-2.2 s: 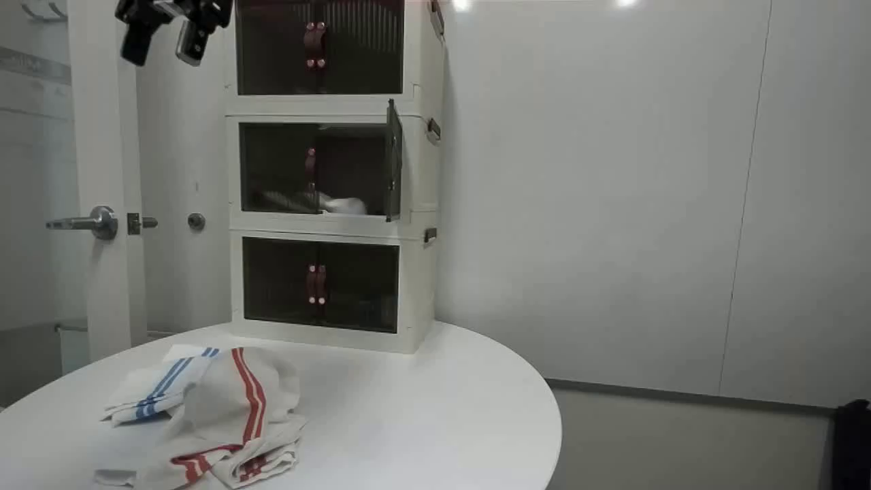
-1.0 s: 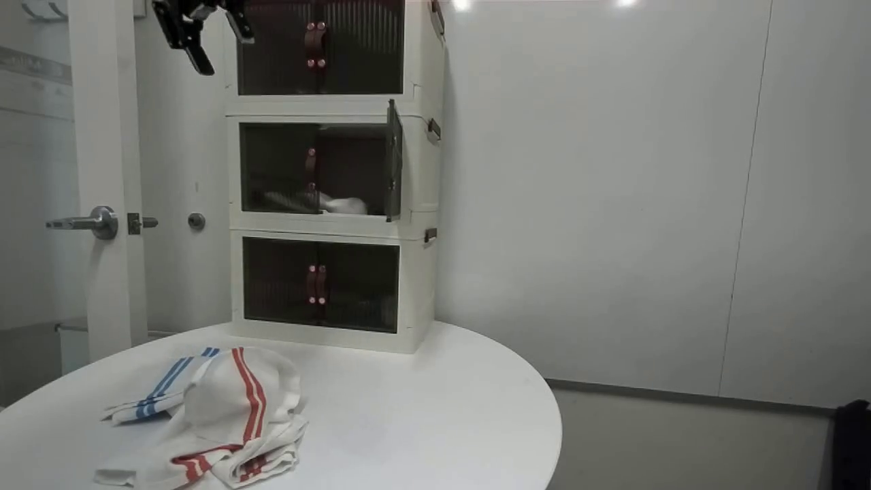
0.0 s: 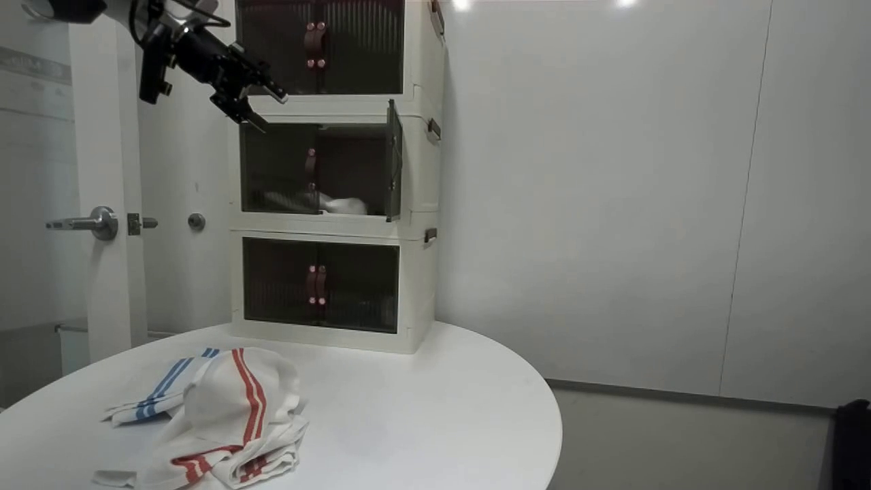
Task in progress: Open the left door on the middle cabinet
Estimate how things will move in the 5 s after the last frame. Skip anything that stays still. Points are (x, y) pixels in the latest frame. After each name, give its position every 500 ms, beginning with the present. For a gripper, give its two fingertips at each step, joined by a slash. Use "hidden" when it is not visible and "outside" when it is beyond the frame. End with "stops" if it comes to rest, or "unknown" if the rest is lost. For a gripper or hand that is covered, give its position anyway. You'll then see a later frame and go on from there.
dark ribbed cabinet door with brown handle: (279, 167) (279, 167) (279, 167) (279, 167) (279, 167) (276, 167) (272, 167) (268, 166) (260, 165) (255, 164) (249, 163)
gripper: (287, 101)/(271, 128) (290, 125)/(274, 148) (300, 135)/(285, 158) (316, 143)/(301, 165) (323, 147)/(309, 168) (323, 153)/(313, 167) (313, 165)/(312, 167) (292, 162)/(290, 165) (282, 151)/(272, 163) (278, 136)/(262, 157) (266, 134)/(249, 152)

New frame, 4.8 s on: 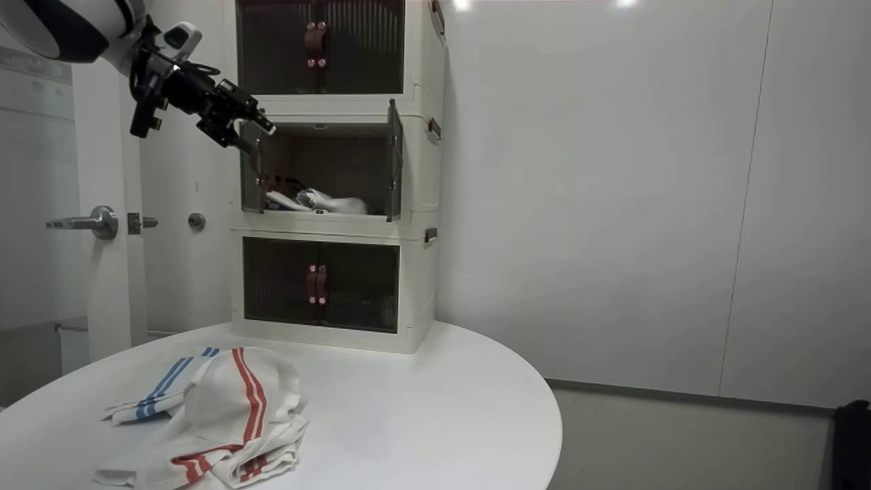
dark ribbed cabinet door with brown handle: (252, 163) (244, 163) (237, 163) (237, 163) (234, 162) (231, 162) (229, 162) (229, 162) (229, 162) (217, 161) (202, 161)
gripper: (273, 132)/(256, 152) (254, 134)/(239, 149) (241, 135)/(224, 146) (237, 128)/(220, 138) (222, 118)/(189, 127) (252, 94)/(211, 106) (249, 100)/(208, 107) (248, 104)/(203, 106) (237, 118)/(188, 119) (209, 117)/(158, 116) (176, 108)/(123, 106)

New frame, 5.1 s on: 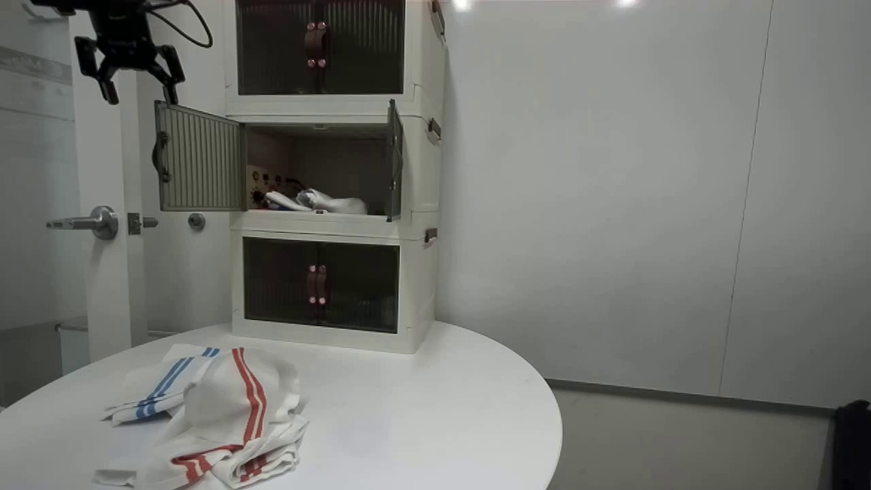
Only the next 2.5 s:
gripper: (173, 107)/(120, 104) (179, 87)/(132, 83) (188, 37)/(148, 37) (225, 24)/(191, 29) (282, 37)/(251, 48) (280, 84)/(245, 96)

